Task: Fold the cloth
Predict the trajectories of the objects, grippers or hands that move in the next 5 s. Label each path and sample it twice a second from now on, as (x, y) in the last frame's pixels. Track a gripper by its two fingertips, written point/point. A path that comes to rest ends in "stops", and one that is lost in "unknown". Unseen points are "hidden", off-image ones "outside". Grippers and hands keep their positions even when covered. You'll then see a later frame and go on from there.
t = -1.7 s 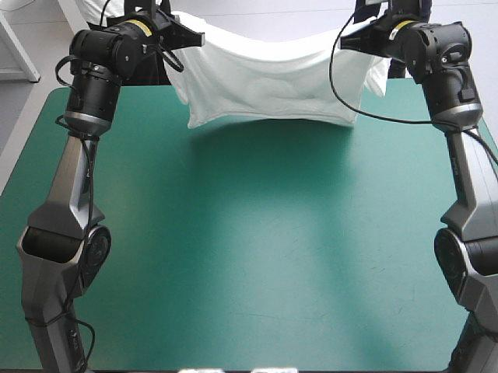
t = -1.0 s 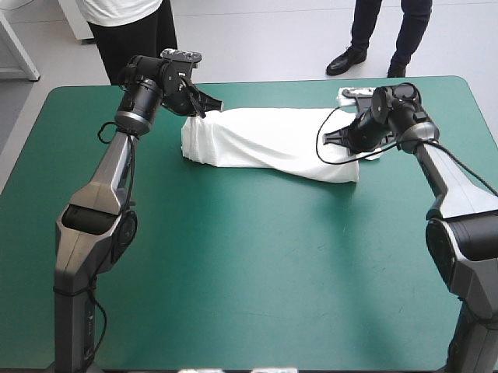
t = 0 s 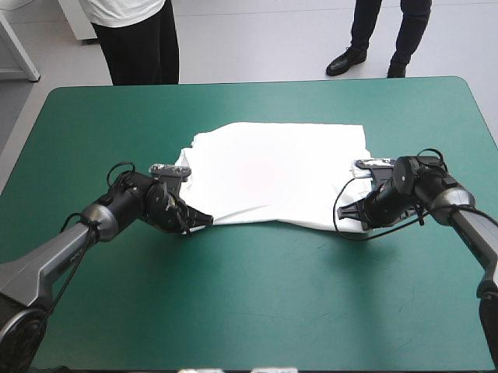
white cloth shirt: (277, 176) (276, 185) (274, 195) (273, 200) stops
left gripper: (185, 231)/(188, 231) (170, 230)/(183, 231) (155, 228)/(178, 231) (147, 225)/(175, 227) (151, 217)/(175, 218) (157, 207)/(176, 207) (173, 186)/(183, 186) (194, 179)/(198, 179) (214, 194)/(218, 195) (215, 196)/(228, 200) (198, 182)/(223, 190)
right gripper: (364, 228)/(367, 228) (367, 219)/(379, 219) (369, 210)/(392, 209) (373, 202)/(401, 200) (379, 194)/(407, 193) (383, 188)/(411, 187) (383, 188)/(411, 187) (384, 188)/(412, 187) (385, 188)/(413, 187) (386, 188)/(414, 187) (390, 186)/(418, 186)

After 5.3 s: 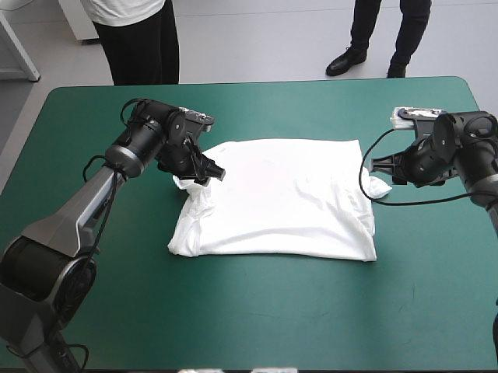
left gripper: (179, 177)/(205, 185) (151, 181)/(178, 188) (123, 186)/(151, 191) (119, 187)/(147, 192) (121, 187)/(149, 192) (126, 190)/(154, 194) (130, 194)/(159, 196) (135, 197)/(164, 199) (156, 229)/(184, 232) (162, 241)/(188, 244) (170, 248)/(191, 251)
right gripper: (395, 183)/(423, 183) (385, 188)/(411, 189) (376, 193)/(399, 194) (373, 191)/(388, 191) (369, 168)/(374, 168) (361, 165)/(372, 164) (354, 164)/(371, 162) (346, 164)/(371, 161) (364, 211)/(391, 211) (377, 229)/(405, 232) (378, 229)/(406, 232)

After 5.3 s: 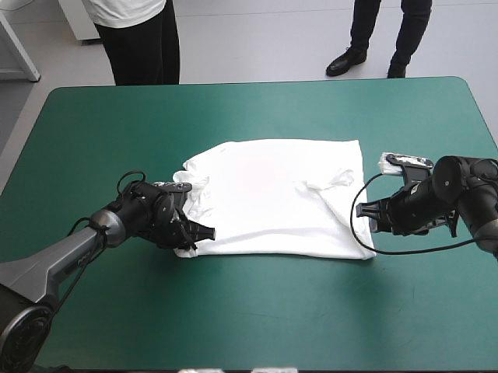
white cloth shirt: (273, 200) (273, 200) (273, 200) (273, 200) (273, 193) (272, 167) (271, 162) stops
left gripper: (176, 247)/(193, 249) (185, 248)/(189, 249) (185, 248)/(189, 249) (185, 248)/(189, 249) (183, 223)/(187, 224) (180, 174)/(184, 175) (193, 149)/(197, 149) (197, 147)/(201, 148) (193, 144)/(211, 147) (205, 128)/(228, 132) (244, 147)/(266, 153)
right gripper: (378, 231)/(406, 234) (373, 233)/(400, 232) (366, 246)/(385, 246) (361, 257)/(370, 257) (361, 236)/(365, 236) (358, 177)/(362, 177) (350, 149)/(354, 149) (348, 151)/(352, 151) (339, 140)/(359, 141) (353, 124)/(377, 126) (372, 120)/(394, 124)

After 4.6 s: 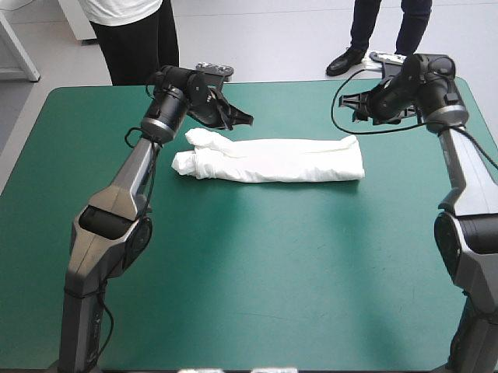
white cloth shirt: (270, 160) (270, 160) (270, 160) (269, 160) (269, 159) (268, 157) (266, 154) (262, 152) (258, 150) (245, 151) (231, 152)
left gripper: (208, 124)/(232, 129) (253, 152)/(275, 159) (266, 168)/(275, 171) (270, 172)/(274, 173) (270, 172)/(274, 173) (270, 172)/(274, 173) (265, 174)/(269, 175) (236, 188)/(240, 189) (208, 201)/(212, 203) (172, 226)/(176, 228) (140, 251)/(144, 252)
right gripper: (356, 120)/(381, 123) (376, 120)/(397, 124) (367, 133)/(385, 139) (354, 154)/(371, 161) (346, 160)/(363, 167) (340, 153)/(349, 158) (333, 146)/(336, 149) (321, 138)/(324, 141) (309, 130)/(312, 132) (269, 140)/(273, 142) (223, 154)/(229, 156)

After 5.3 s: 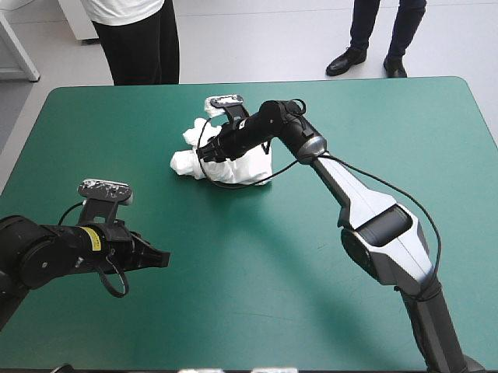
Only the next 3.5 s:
white cloth shirt: (226, 156) (225, 159) (225, 159) (224, 160) (222, 162) (239, 156) (294, 155) (384, 179)
right gripper: (205, 159)/(218, 162) (215, 151)/(226, 152) (258, 134)/(269, 135) (256, 151)/(264, 152) (251, 167)/(256, 169) (271, 163)/(275, 164) (328, 167)/(332, 168) (419, 202)/(423, 204)

